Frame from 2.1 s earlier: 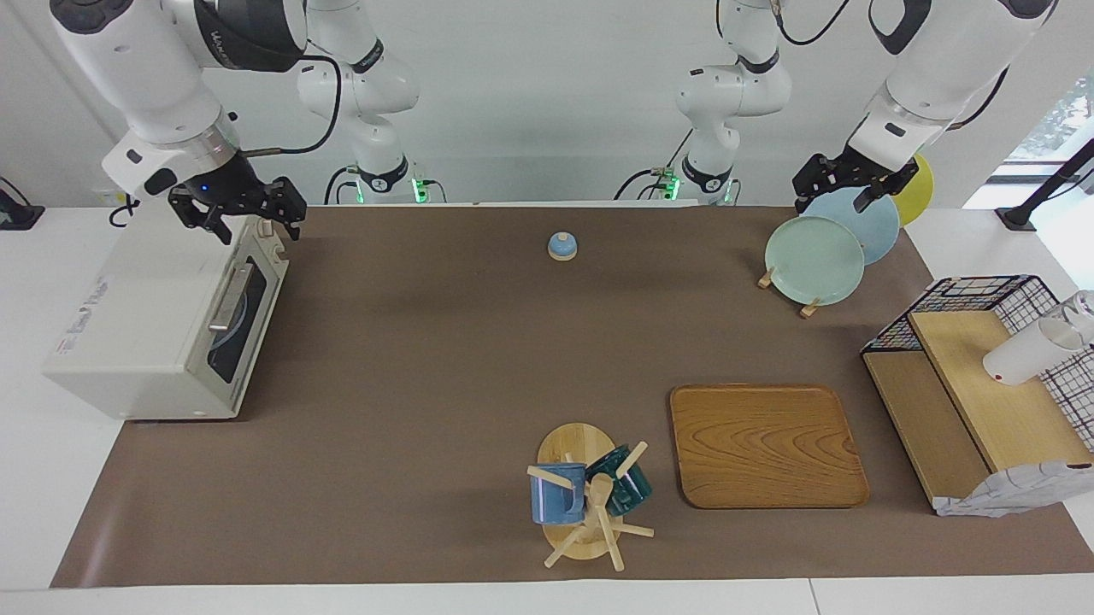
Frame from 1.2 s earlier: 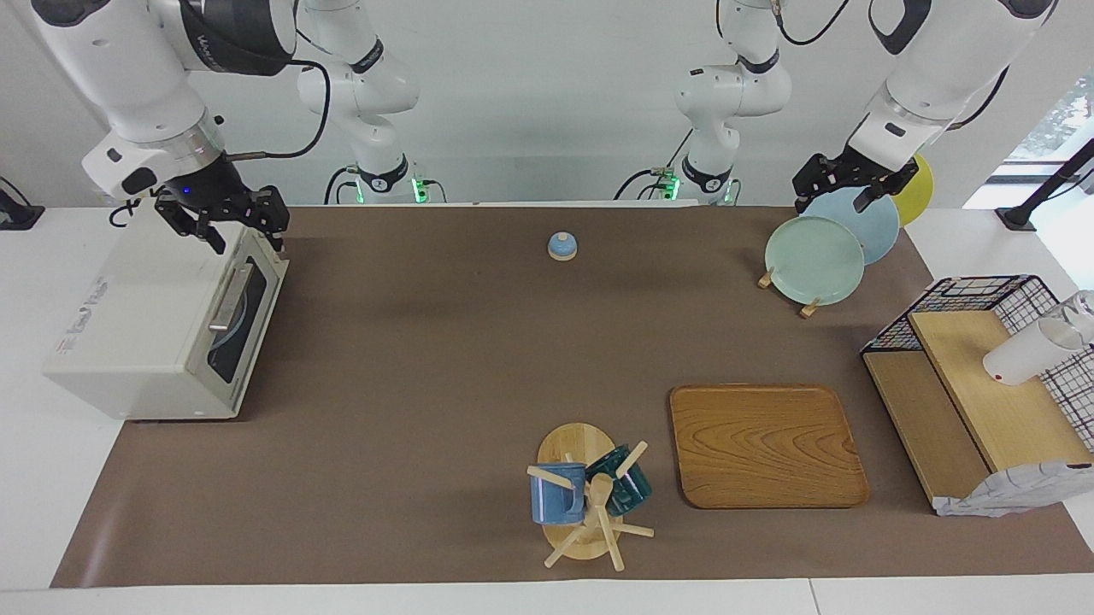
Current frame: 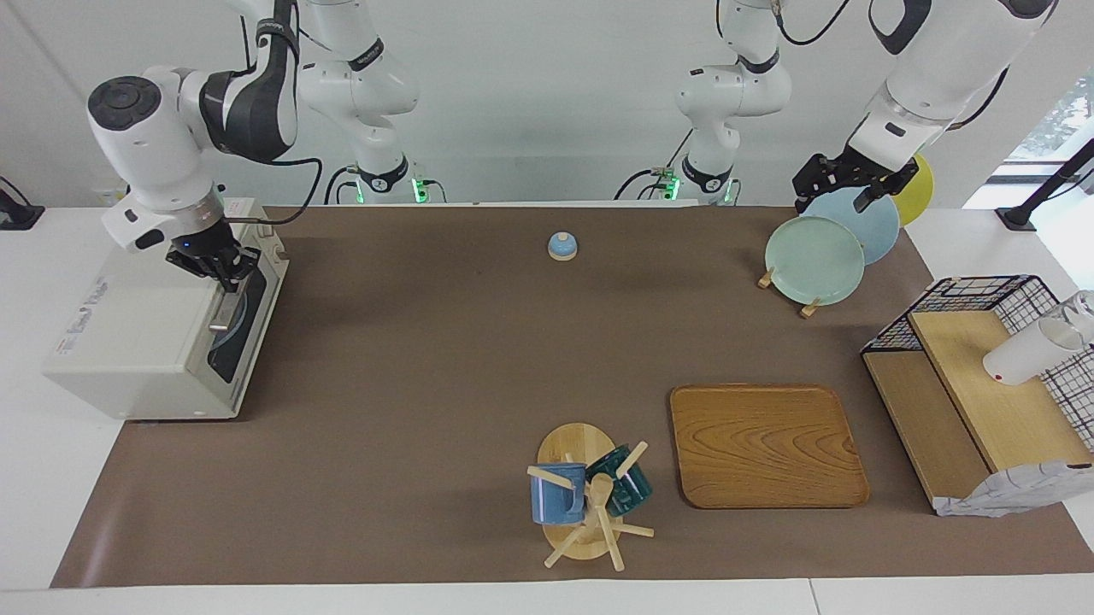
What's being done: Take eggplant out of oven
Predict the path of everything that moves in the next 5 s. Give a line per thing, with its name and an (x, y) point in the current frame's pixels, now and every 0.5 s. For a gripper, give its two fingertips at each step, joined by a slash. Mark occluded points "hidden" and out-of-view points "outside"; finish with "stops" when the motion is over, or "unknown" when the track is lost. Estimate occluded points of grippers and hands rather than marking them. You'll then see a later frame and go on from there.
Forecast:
toaster oven door: (241, 319) (241, 319) (257, 323) (283, 332) (294, 343) stops
light blue plate: hidden hidden (239, 318) (239, 318) (239, 318) (240, 318) (242, 318) (243, 318) (243, 318) (261, 319) (371, 301)
dark purple eggplant: hidden hidden hidden (213, 320) (226, 321) (233, 321) (234, 321) (234, 321) (234, 321) (254, 320) (353, 312)
robot's right gripper: (231, 288)/(231, 288) (238, 291)/(239, 291) (267, 296)/(268, 296) (332, 331)/(332, 331) (345, 346)/(346, 346) (369, 349)/(369, 349) (332, 319)/(353, 320) (281, 312)/(302, 312) (289, 324)/(308, 324) (309, 314)/(313, 314) (423, 289)/(424, 289)

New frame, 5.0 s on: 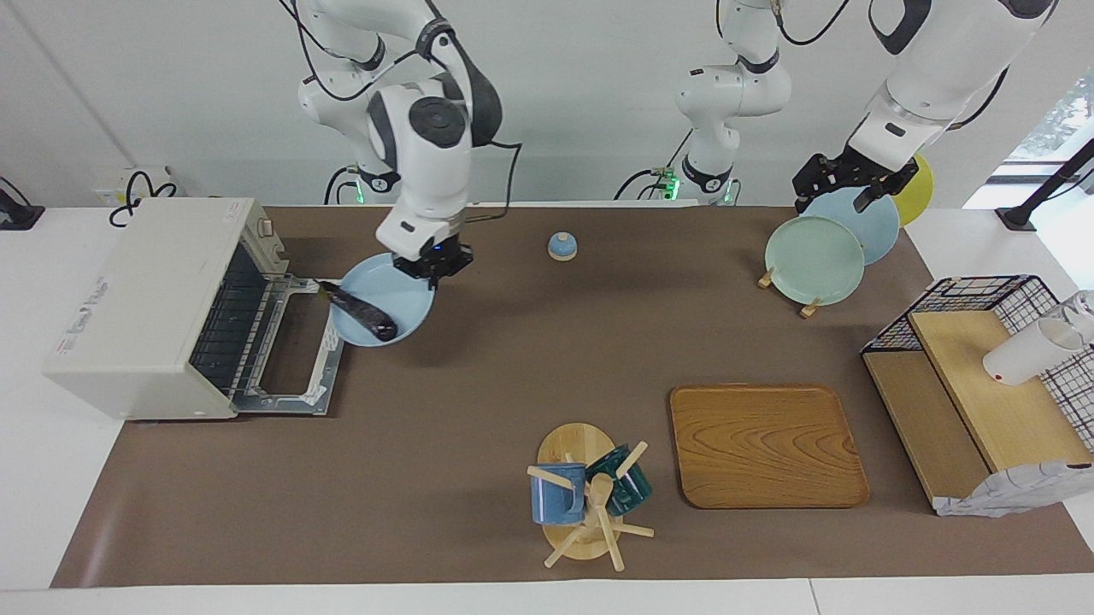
toaster oven door: (296, 345) (296, 345) (296, 345) (296, 345) (296, 345) (296, 345) (296, 345) (296, 345) (292, 342) (275, 327) (250, 321)
light blue plate: (381, 299) (499, 301) (553, 316) (566, 318) stops
dark purple eggplant: (362, 311) (480, 308) (537, 317) (553, 316) stops
robot's left gripper: (804, 208)/(858, 207) (804, 208)/(858, 207) (804, 208)/(858, 207) (804, 208)/(858, 207) (802, 209)/(857, 208) (705, 230)/(755, 225) (607, 263)/(653, 258) (538, 306)/(581, 302) (530, 314)/(572, 314) (530, 318)/(566, 319) (540, 321)/(557, 321)
robot's right gripper: (437, 286)/(438, 286) (559, 286)/(560, 286) (595, 318)/(596, 318) (601, 309)/(622, 309) (479, 316)/(480, 316) (385, 326)/(385, 326) (352, 343)/(352, 343) (351, 343)/(352, 343) (347, 342)/(347, 342) (306, 314)/(307, 314) (255, 285)/(256, 285)

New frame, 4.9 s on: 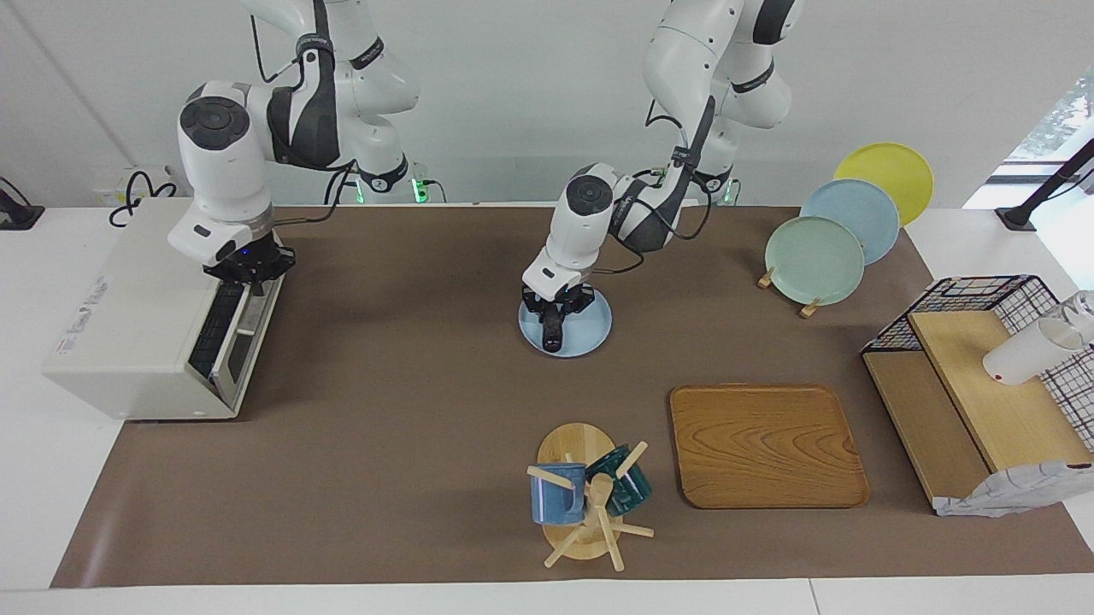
dark purple eggplant: (552, 316) (573, 322) (634, 339) (724, 369) (765, 408) (770, 422) stops
robot's left gripper: (538, 321)/(558, 321) (549, 323)/(563, 323) (622, 336)/(637, 336) (714, 368)/(730, 368) (762, 415)/(777, 414) (760, 420)/(777, 420) (754, 411)/(800, 412) (794, 368)/(841, 368) (820, 318)/(868, 318) (831, 226)/(886, 228) (804, 221)/(860, 221)
robot's right gripper: (257, 292)/(258, 291) (249, 255)/(249, 255) (302, 283)/(303, 283) (271, 284)/(271, 284) (257, 282)/(258, 282) (264, 257)/(274, 256) (251, 243)/(306, 237) (251, 245)/(310, 240) (250, 247)/(310, 241) (254, 253)/(314, 249) (238, 248)/(299, 245)

